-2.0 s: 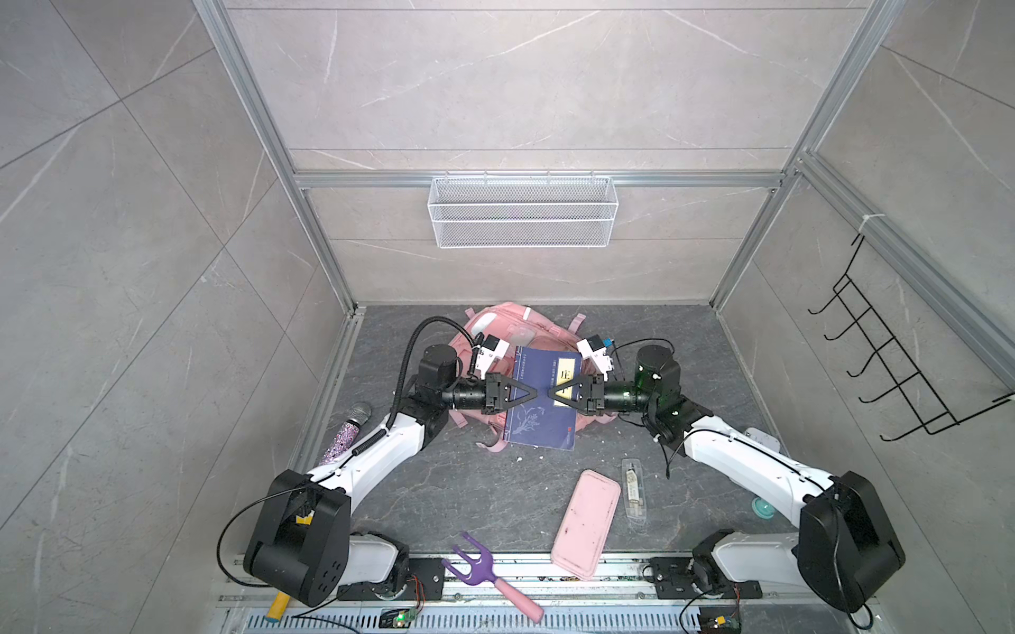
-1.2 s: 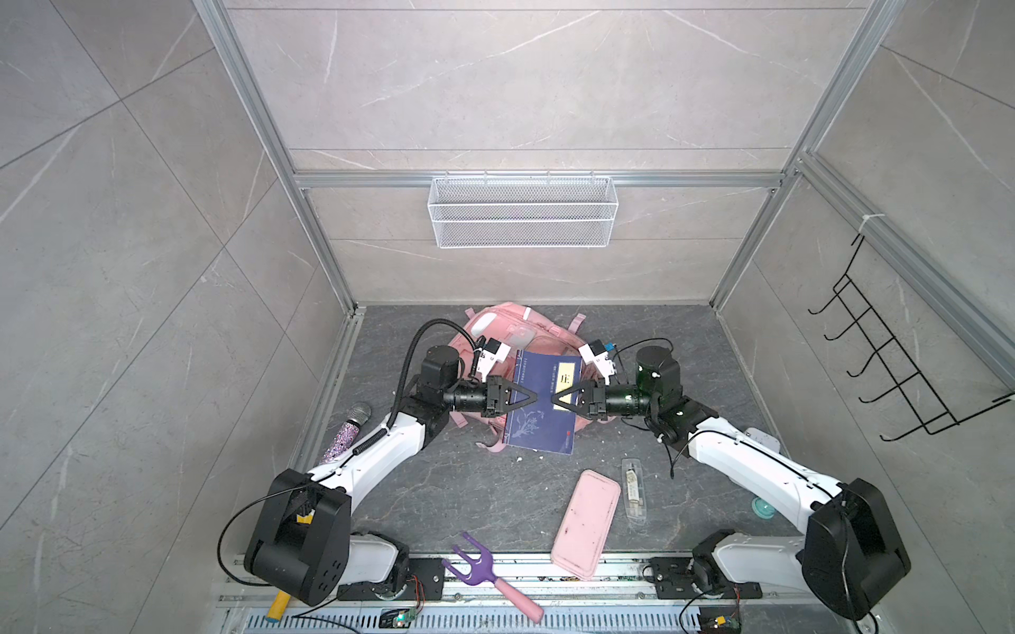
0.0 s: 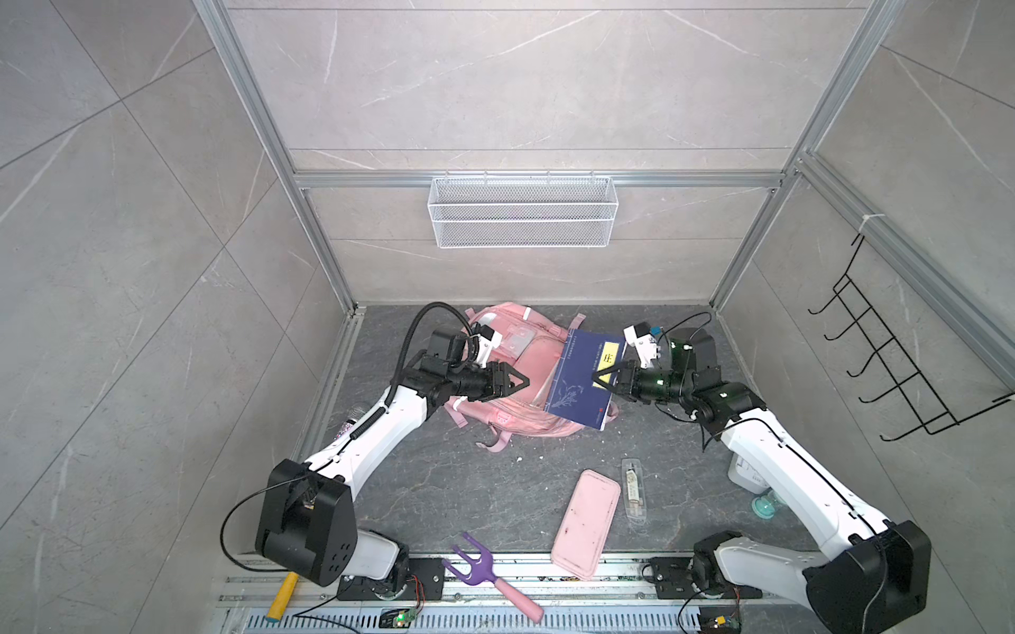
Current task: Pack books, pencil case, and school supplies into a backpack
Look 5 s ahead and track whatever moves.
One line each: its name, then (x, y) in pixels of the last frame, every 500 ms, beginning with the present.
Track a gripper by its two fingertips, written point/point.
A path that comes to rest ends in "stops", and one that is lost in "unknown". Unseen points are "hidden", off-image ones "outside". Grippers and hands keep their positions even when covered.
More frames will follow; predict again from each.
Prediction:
dark blue book: (585, 379) (617, 388) (628, 396) (626, 398) (626, 399) (626, 400) (626, 401) (625, 401) (614, 395) (588, 379) hidden
robot's left gripper: (517, 387)/(529, 384) (551, 385)/(567, 388) (549, 392)/(563, 400) (553, 396)/(558, 400) (559, 394)/(568, 399) (566, 391)/(575, 396) (565, 398)/(575, 402) (574, 405)/(574, 405) (574, 372)/(574, 372) (559, 351)/(559, 351) (559, 346)/(559, 346)
robot's right gripper: (592, 377)/(594, 378) (624, 384)/(627, 386) (635, 393)/(639, 395) (633, 394)/(636, 396) (633, 396)/(636, 397) (633, 396)/(636, 398) (633, 397)/(636, 399) (633, 398)/(636, 399) (623, 392)/(626, 394) (594, 370)/(595, 373) (547, 359)/(548, 361)

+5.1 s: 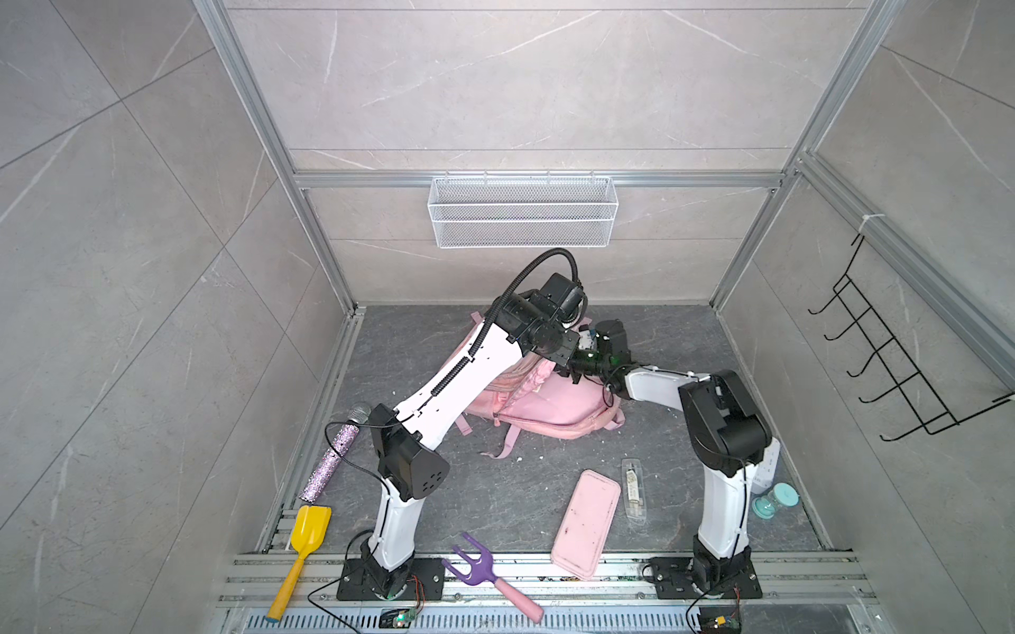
robot's left gripper: (559, 346)/(559, 346) (552, 347)/(552, 347) (553, 352)/(553, 352) (579, 370)/(579, 370) (559, 370)/(576, 378) (454, 384)/(475, 379) (458, 407)/(476, 396) (480, 403)/(480, 402) (476, 420)/(476, 420) stops
robot's right gripper: (539, 355)/(540, 358) (513, 352)/(521, 366) (544, 356)/(558, 372) (591, 393)/(609, 407) (597, 400)/(618, 411) (557, 428)/(579, 432) (544, 435)/(566, 438) (546, 421)/(568, 424) (555, 392)/(576, 395) (557, 403)/(580, 405) (526, 439)/(547, 435)

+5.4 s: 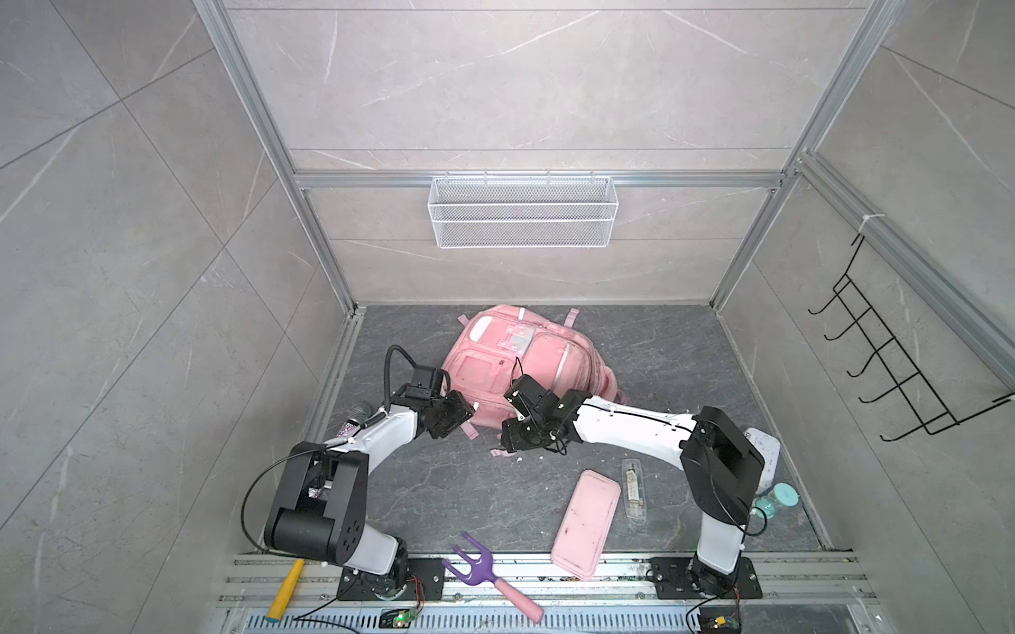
robot's left gripper: (460, 421)/(474, 411) (471, 406)/(471, 406) (472, 402)/(472, 402) (470, 403)/(470, 403) (470, 404)/(470, 404) (469, 404)/(469, 404) (469, 403)/(469, 403) (467, 403)/(467, 403) (466, 399)/(466, 399) (445, 399)/(445, 399) (443, 390)/(443, 390)
robot's right gripper: (502, 442)/(523, 438) (498, 443)/(517, 440) (495, 442)/(511, 440) (506, 444)/(522, 443) (501, 437)/(516, 434) (498, 431)/(509, 429) (500, 436)/(515, 431) (502, 430)/(511, 426) (509, 425)/(511, 425) (524, 442)/(526, 441) (556, 437)/(558, 437)

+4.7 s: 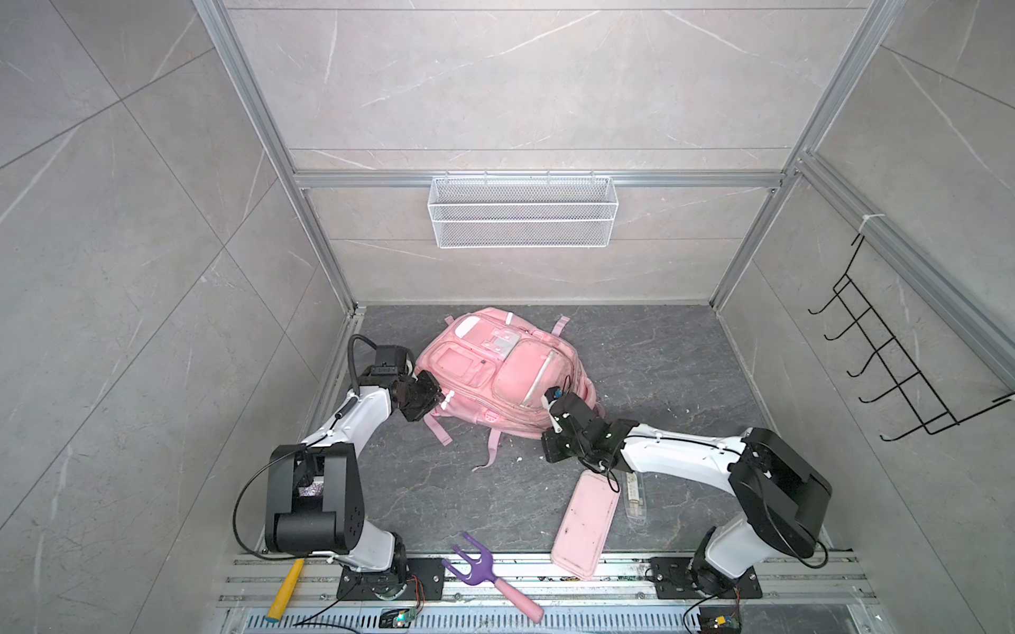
robot's left gripper: (441, 397)/(441, 397) (448, 372)/(448, 372) (465, 394)/(487, 382) (464, 438)/(485, 428) (482, 433)/(490, 428) (474, 418)/(474, 418) (457, 399)/(457, 399) (451, 391)/(462, 382) (453, 418)/(467, 409) (463, 431)/(478, 422) (459, 436)/(474, 426)
robot's right gripper: (543, 440)/(546, 439) (543, 442)/(545, 441) (504, 456)/(506, 455) (503, 457)/(505, 456) (503, 459)/(505, 458) (513, 455)/(515, 454) (549, 439)/(551, 438) (523, 447)/(525, 446) (494, 445)/(496, 444) (483, 445)/(485, 444) (481, 445)/(483, 444)

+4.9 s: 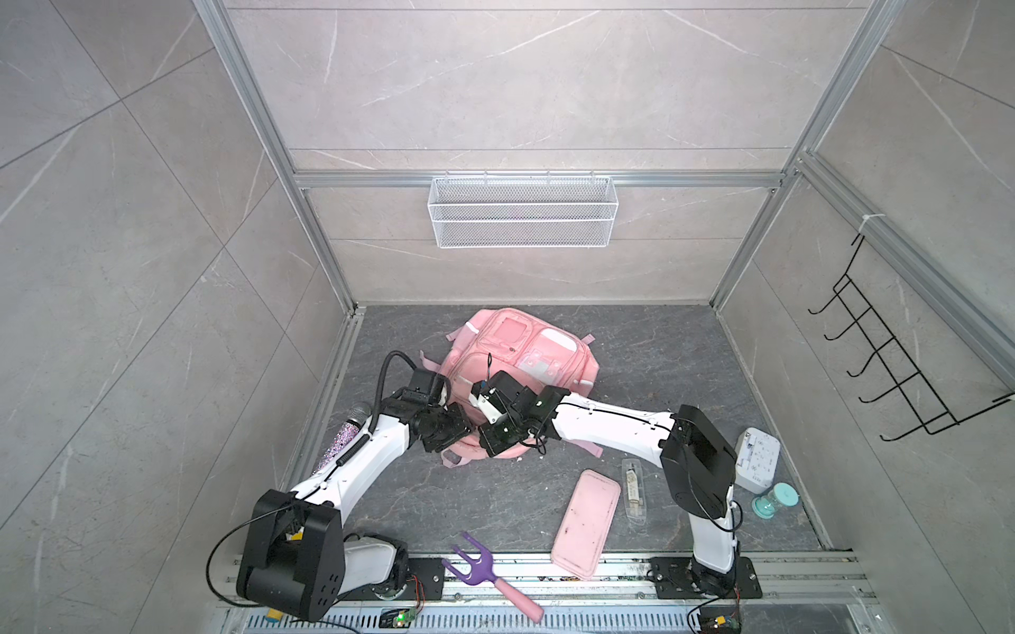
robot's left gripper: (458, 437)/(474, 428) (462, 428)/(463, 427) (443, 422)/(443, 422) (441, 419)/(441, 419) (448, 417)/(448, 417) (455, 422)/(455, 422) (446, 424)/(446, 424) (441, 420)/(441, 420) (437, 415)/(437, 415) stops
robot's right gripper: (481, 445)/(483, 443) (481, 446)/(483, 445) (522, 446)/(524, 445) (562, 419)/(564, 419) (566, 412)/(568, 412) (575, 421)/(583, 420) (570, 399)/(591, 397) (545, 409)/(567, 403) (539, 412)/(562, 405) (536, 417)/(558, 410) (538, 417)/(553, 412)

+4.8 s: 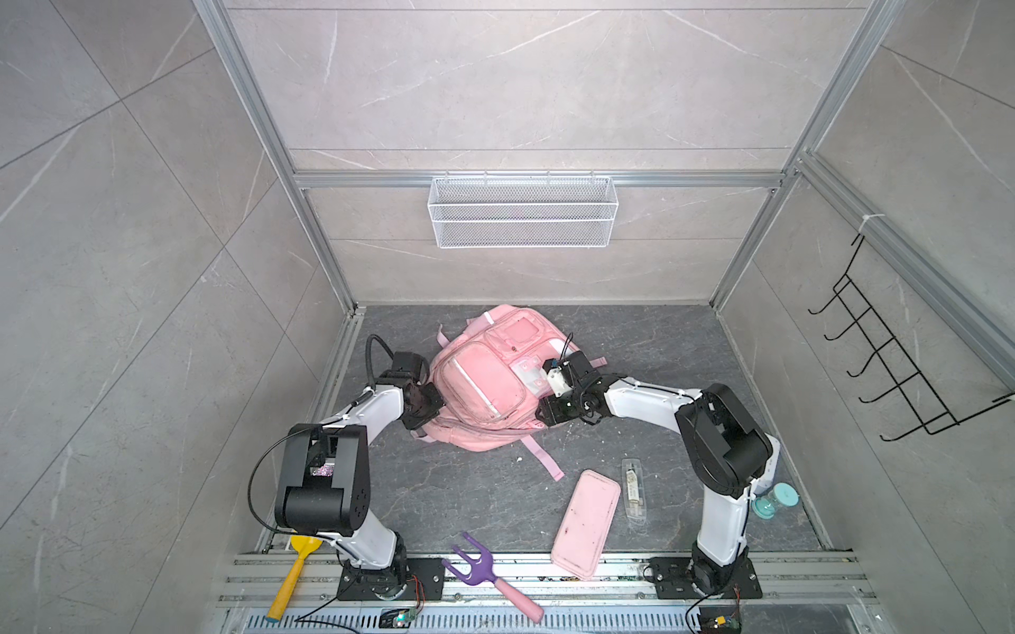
pink backpack: (501, 379) (501, 379) (501, 379) (502, 380) (508, 384) (509, 391) (509, 396) (512, 394) (526, 373) (534, 366) (538, 367)
robot's left gripper: (435, 412)/(435, 412) (435, 411)/(435, 411) (435, 411)/(435, 411) (437, 411)/(437, 411) (439, 411)/(439, 411) (438, 410)/(438, 410) (439, 409)/(439, 409) (438, 405)/(438, 405) (472, 410)/(472, 409) (513, 416)/(514, 416) (514, 414)/(523, 410)
robot's right gripper: (537, 416)/(554, 411) (540, 419)/(552, 415) (542, 420)/(550, 417) (544, 421)/(546, 420) (543, 434)/(545, 433) (518, 450)/(520, 449) (491, 456)/(493, 454) (461, 453)/(463, 451) (520, 422)/(522, 422) (540, 419)/(542, 419) (534, 419)/(536, 419)

